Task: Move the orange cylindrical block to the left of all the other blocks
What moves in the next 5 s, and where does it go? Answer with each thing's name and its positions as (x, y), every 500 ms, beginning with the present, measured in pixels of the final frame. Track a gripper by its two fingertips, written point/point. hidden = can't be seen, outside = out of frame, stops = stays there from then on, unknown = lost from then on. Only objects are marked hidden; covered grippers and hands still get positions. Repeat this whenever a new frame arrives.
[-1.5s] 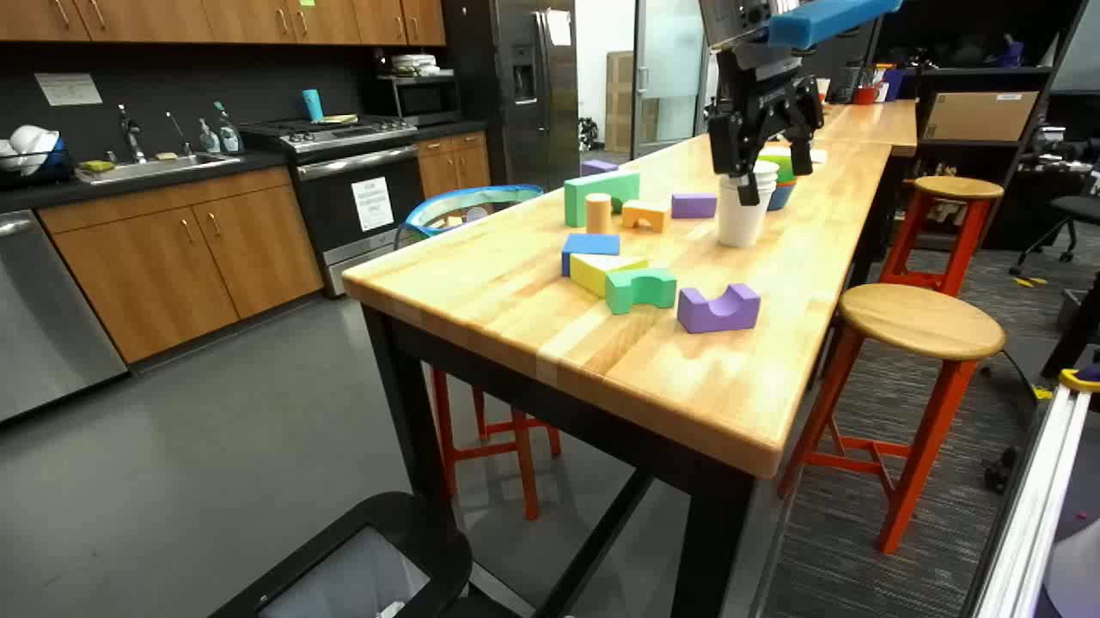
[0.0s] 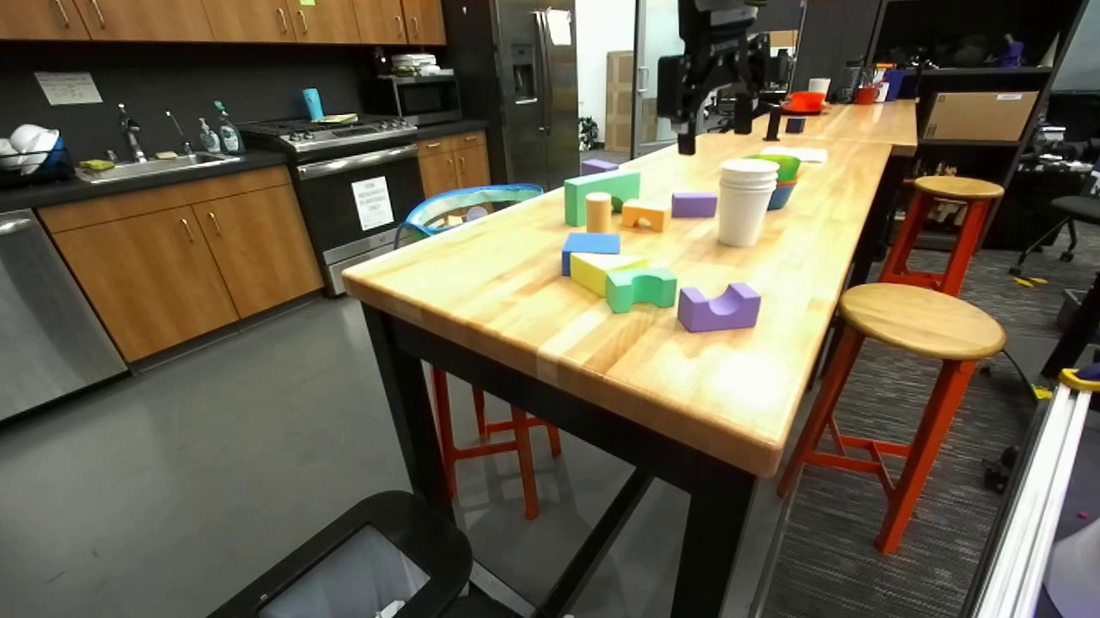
gripper: (737, 140)/(687, 159) (700, 128)/(650, 140) (699, 129)/(649, 141) (669, 141)/(619, 157) (646, 152)/(593, 166) (633, 171)/(580, 180) (628, 175)/(575, 184) (629, 180)/(576, 188) (633, 192)/(581, 199) (629, 202)/(578, 206) (623, 203)/(573, 208)

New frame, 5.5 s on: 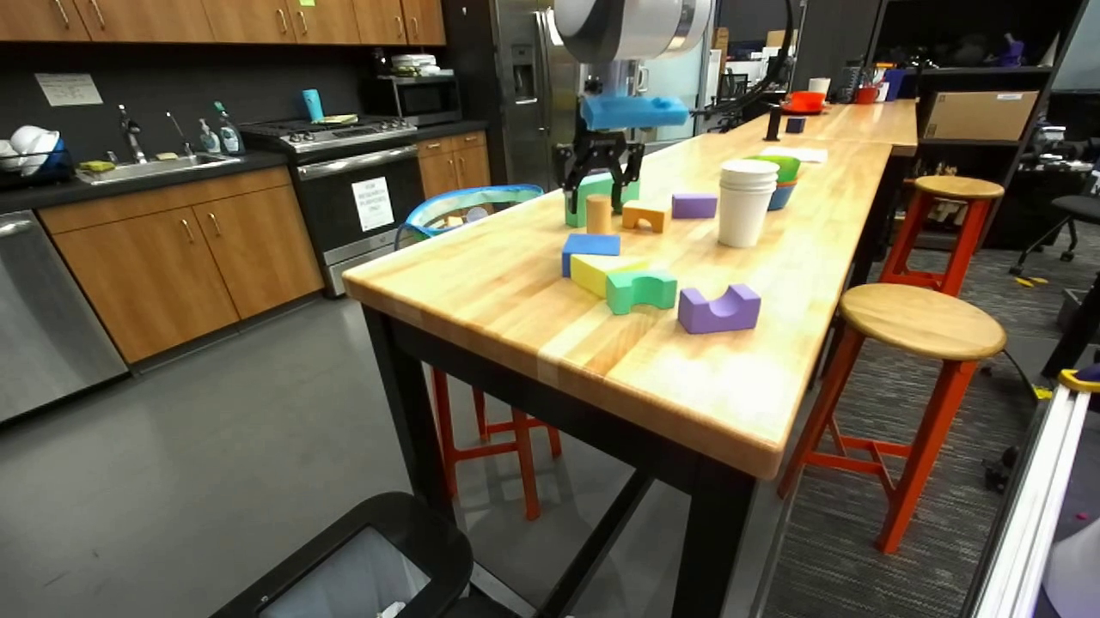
orange cylindrical block: (598, 221) (598, 222) (599, 223) (602, 221) (602, 221) (602, 223) (606, 215) (617, 186) (676, 110) (749, 70) (740, 86)
gripper: (612, 210)/(573, 214) (596, 215)/(584, 216) (591, 211)/(584, 212) (607, 209)/(576, 213) (617, 204)/(568, 211) (612, 214)/(579, 218) (612, 216)/(591, 220) (621, 190)/(599, 193) (684, 103)/(661, 108) (767, 59)/(743, 63) (738, 85)/(718, 86)

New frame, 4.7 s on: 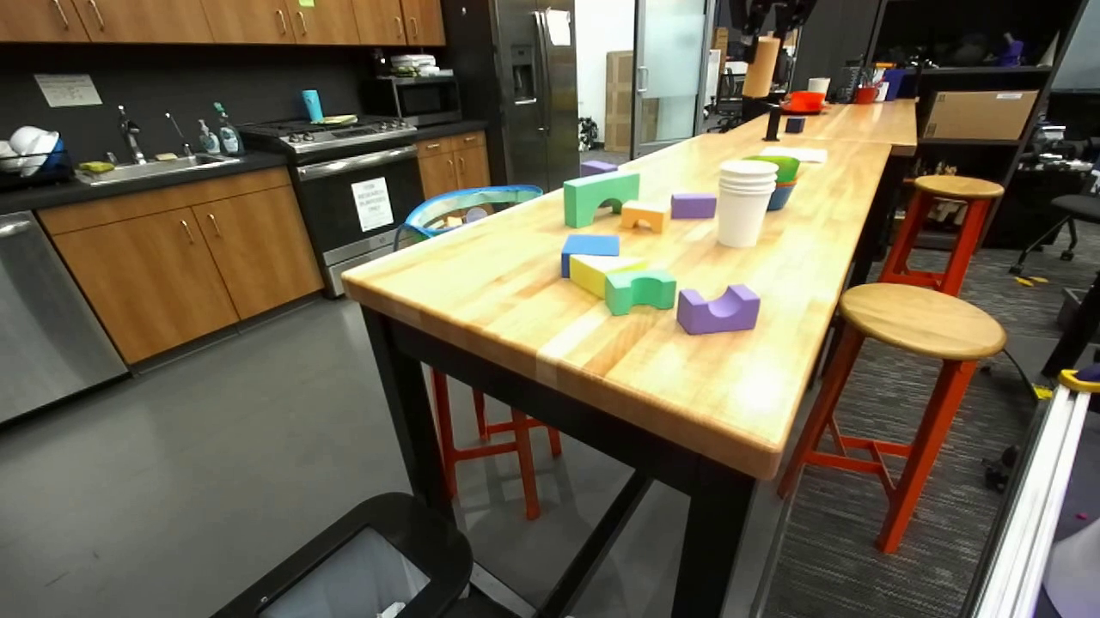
orange cylindrical block: (761, 67) (720, 102) (703, 129) (704, 148) (703, 153) (701, 154) (699, 156) (690, 180) stops
gripper: (770, 64)/(747, 67) (717, 103)/(698, 105) (712, 125)/(694, 127) (713, 144)/(696, 145) (712, 152)/(695, 154) (710, 150)/(693, 153) (709, 152)/(692, 154) (713, 150)/(686, 153) (719, 144)/(680, 149) (715, 137)/(676, 143) (688, 100)/(648, 105)

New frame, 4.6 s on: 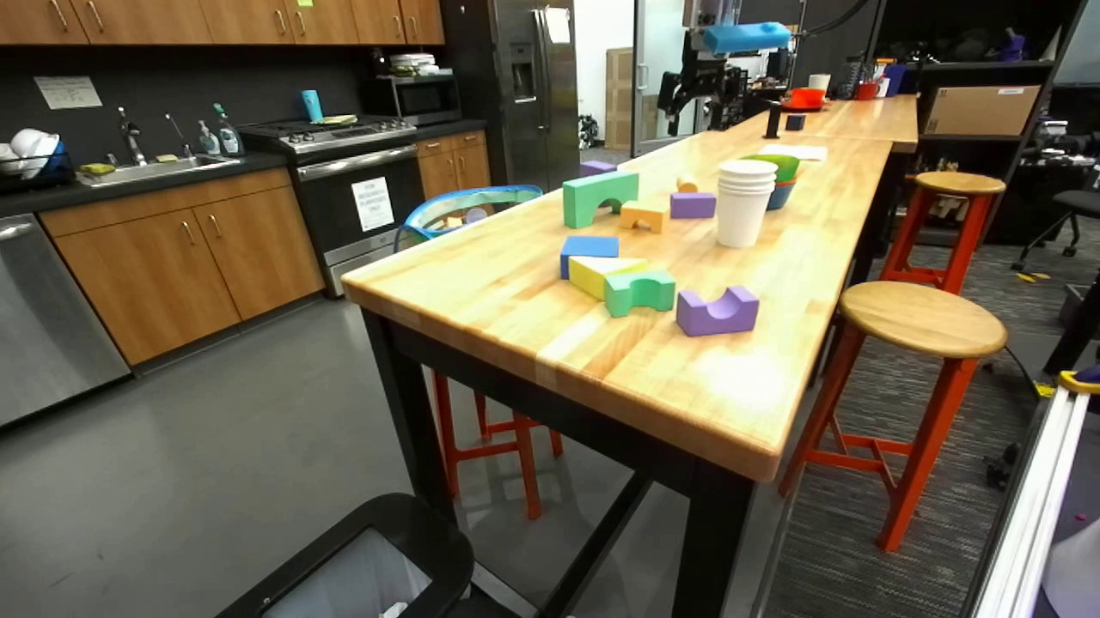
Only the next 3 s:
gripper: (713, 130)/(674, 136) (681, 94)/(640, 99) (673, 80)/(630, 82) (694, 68)/(648, 69) stops

